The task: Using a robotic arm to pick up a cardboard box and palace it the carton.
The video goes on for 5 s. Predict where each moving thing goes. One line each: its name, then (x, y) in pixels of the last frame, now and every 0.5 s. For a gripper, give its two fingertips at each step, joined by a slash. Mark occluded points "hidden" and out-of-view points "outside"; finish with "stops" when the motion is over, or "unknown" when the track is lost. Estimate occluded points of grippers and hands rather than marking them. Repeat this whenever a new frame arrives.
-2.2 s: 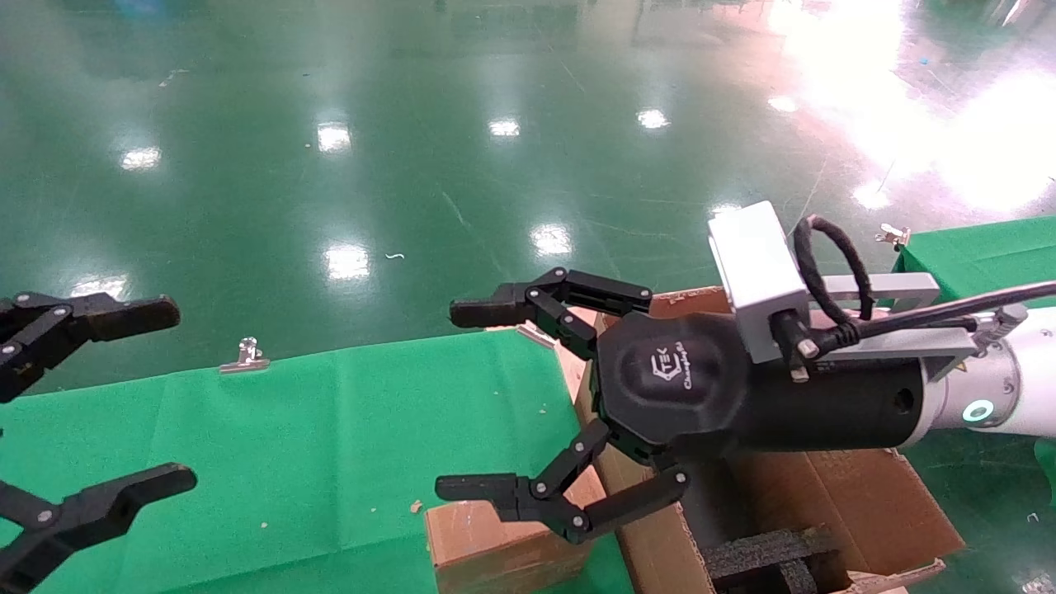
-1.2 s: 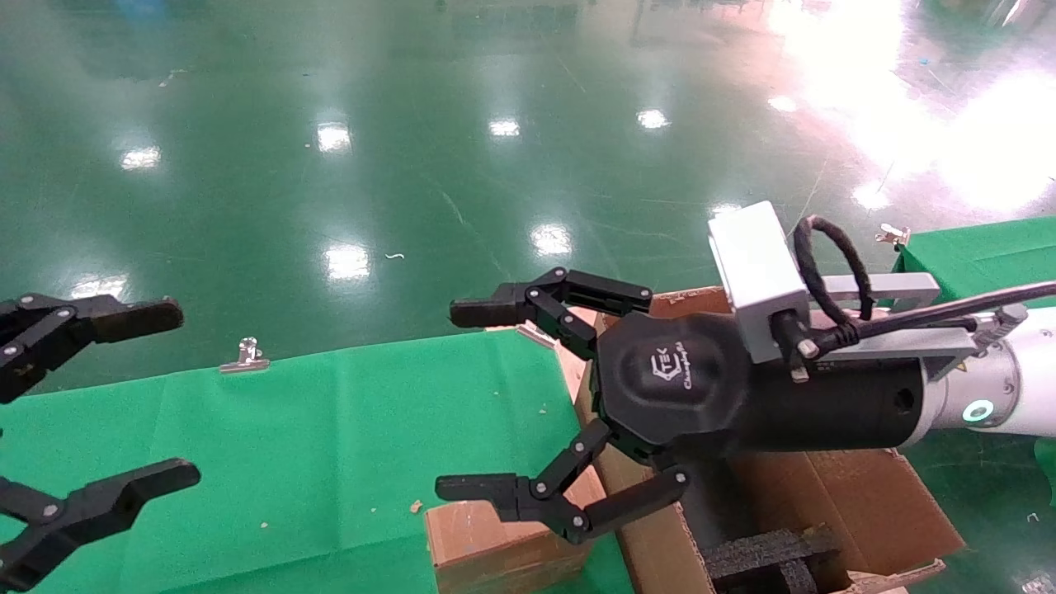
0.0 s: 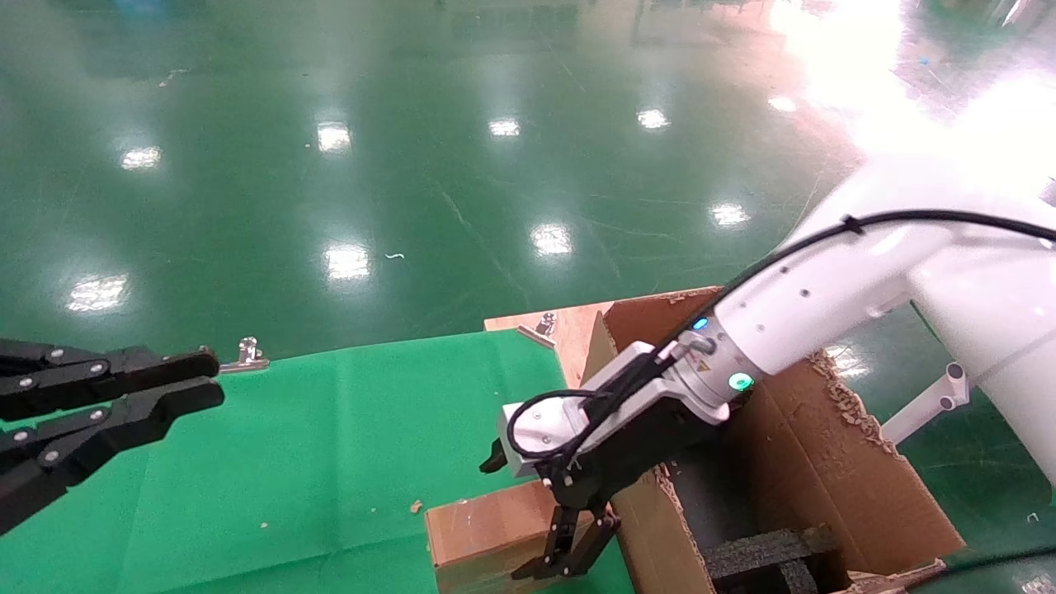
small cardboard box: (512, 538) (512, 538) (512, 538) (512, 541) (509, 498) (506, 424) (586, 401) (688, 391) (790, 381) (802, 398) (814, 415)
robot's left gripper: (89, 417)/(84, 382) (89, 403)/(88, 394) (88, 417)/(83, 381) (79, 451)/(67, 358) (59, 484)/(45, 341) (50, 495)/(36, 337) stops
robot's right gripper: (516, 568)/(490, 483) (548, 559)/(511, 485) (551, 559)/(513, 488) (543, 555)/(513, 497) (531, 539)/(516, 509) (521, 417)/(513, 400) (582, 283)/(576, 267) (751, 288)/(747, 272) (818, 380)/(817, 365) (838, 403)/(843, 394) (843, 410)/(850, 403)

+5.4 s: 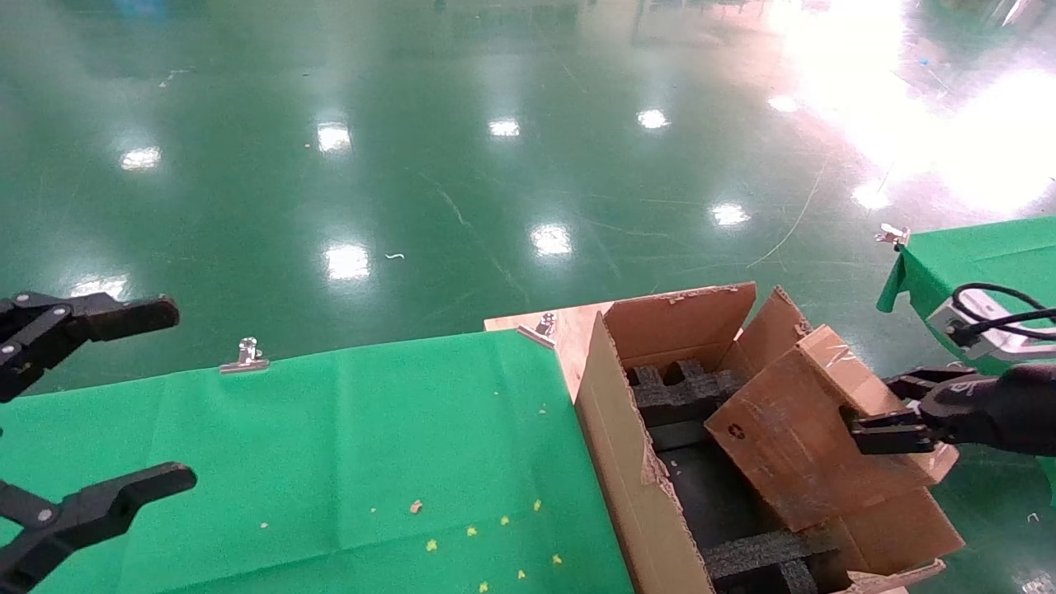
small cardboard box: (823, 429) (825, 431) (824, 432) (811, 440) (797, 447) (787, 458) (783, 464) (781, 467) (774, 471) (767, 475) (761, 479)
robot's right gripper: (839, 408)/(847, 402) (842, 409)/(851, 406) (836, 410)/(845, 407) (818, 419)/(827, 417) (796, 432)/(805, 429) (782, 454)/(791, 450) (778, 459)/(787, 455) (776, 461)/(792, 455) (769, 455)/(802, 442) (739, 391)/(784, 372) (625, 365)/(665, 326)

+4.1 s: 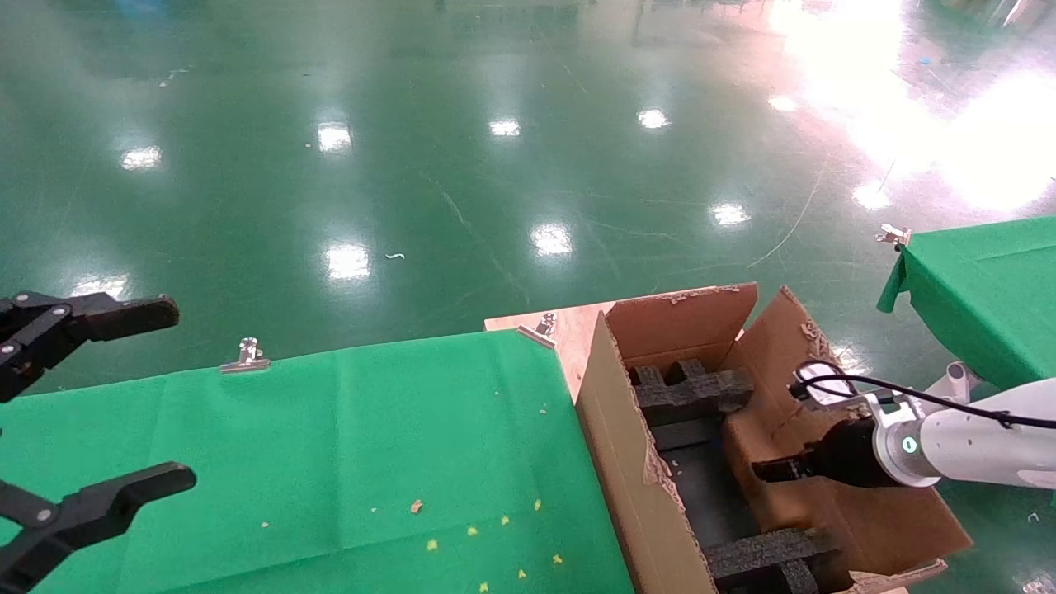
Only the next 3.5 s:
robot's right gripper: (767, 448)/(803, 434) (723, 372)/(768, 351) (602, 381)/(639, 336) (561, 409)/(592, 354) (506, 422)/(531, 350) (456, 442)/(475, 349) (432, 463)/(444, 344) (444, 478)/(449, 337)

